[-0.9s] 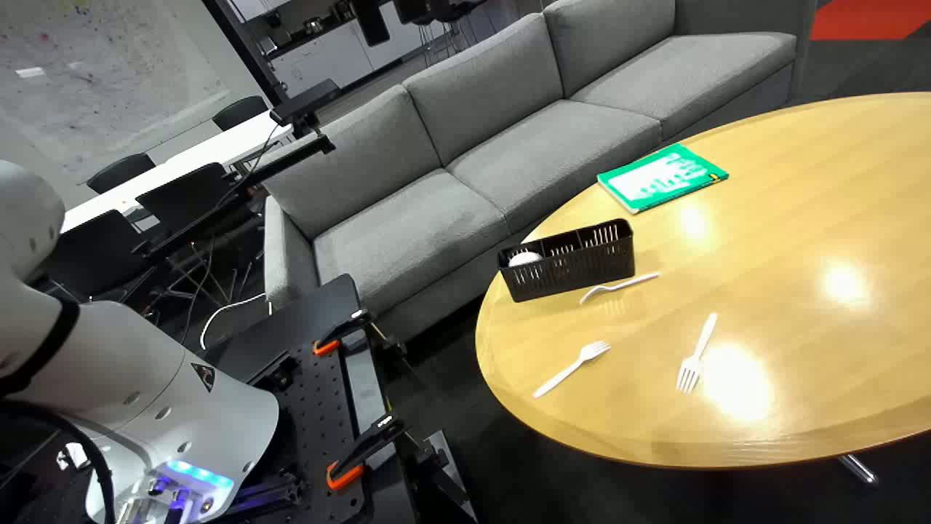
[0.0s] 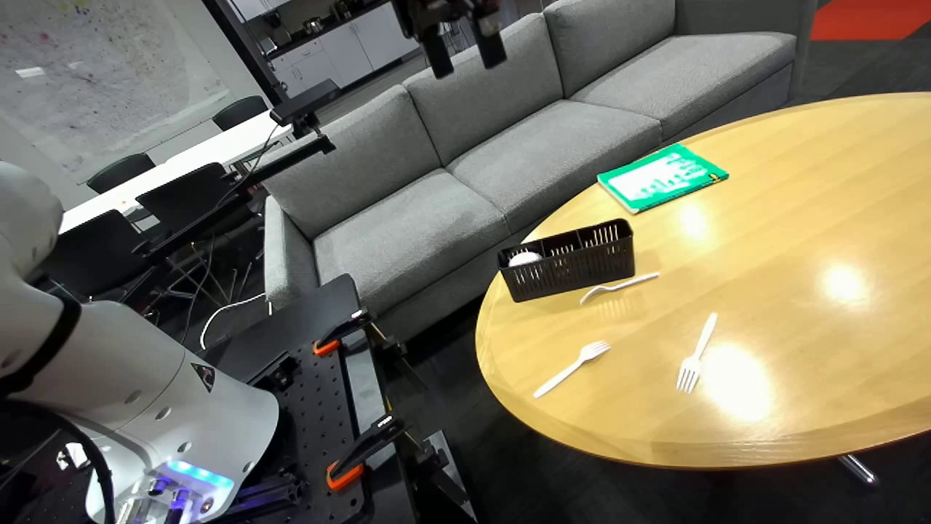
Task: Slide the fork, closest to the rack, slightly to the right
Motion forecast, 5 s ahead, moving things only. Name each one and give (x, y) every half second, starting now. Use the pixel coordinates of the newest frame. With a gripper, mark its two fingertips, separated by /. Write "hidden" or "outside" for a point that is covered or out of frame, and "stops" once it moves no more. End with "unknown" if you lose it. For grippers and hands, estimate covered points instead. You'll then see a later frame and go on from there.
gripper: (497, 62)/(448, 73) (579, 171)/(522, 165) (585, 245)/(533, 228) (586, 249)/(535, 233) (605, 268)/(552, 259) (604, 284)/(578, 284) (596, 278)/(596, 278) (596, 281)/(596, 281) (596, 287)/(596, 287) (600, 279)/(599, 279) (593, 280)/(593, 280)

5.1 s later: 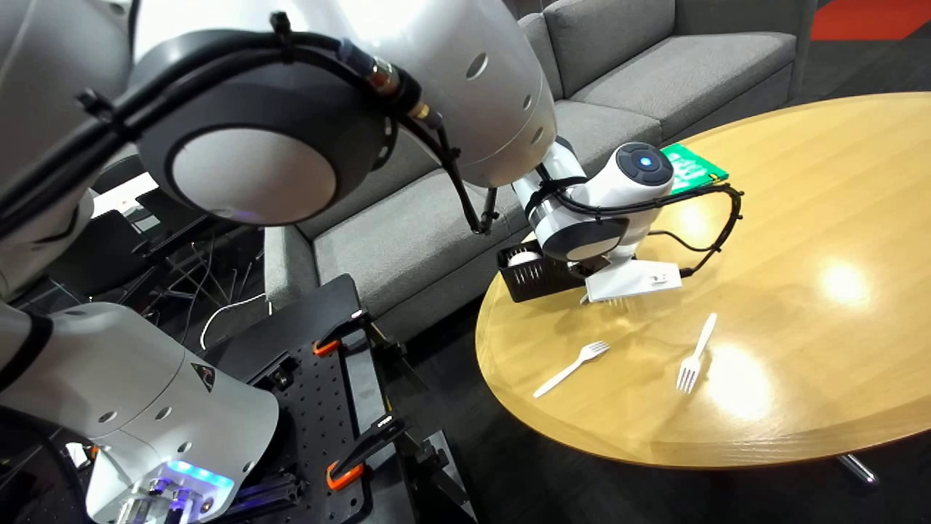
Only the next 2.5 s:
white plastic fork: (618, 287) (618, 287) (620, 288) (635, 299) (640, 311) (642, 314)
gripper: (593, 280)/(592, 280) (600, 287)/(600, 288) (609, 287)/(608, 287) (635, 296)/(634, 296) (656, 310)/(655, 310) (670, 293)/(669, 293)

